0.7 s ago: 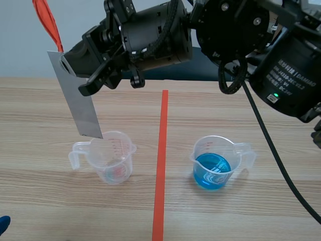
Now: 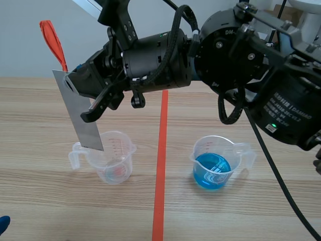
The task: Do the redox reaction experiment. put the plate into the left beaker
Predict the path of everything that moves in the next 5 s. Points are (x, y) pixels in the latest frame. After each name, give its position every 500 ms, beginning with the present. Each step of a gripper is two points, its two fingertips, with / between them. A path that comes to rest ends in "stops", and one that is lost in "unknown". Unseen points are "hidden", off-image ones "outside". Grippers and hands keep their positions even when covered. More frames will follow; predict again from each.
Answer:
metal plate with red ribbon: (76, 100) (85, 99) (94, 98) (102, 112) (105, 124) (105, 128) (104, 131) (104, 134) (106, 142) (110, 150) (109, 150)
robot's right gripper: (73, 78)/(74, 78) (77, 69)/(77, 68) (94, 78)/(95, 78) (99, 93)/(100, 92) (103, 108)/(104, 107) (101, 119)/(102, 118) (101, 123)/(102, 122) (103, 125)/(103, 124) (94, 137)/(124, 105) stops

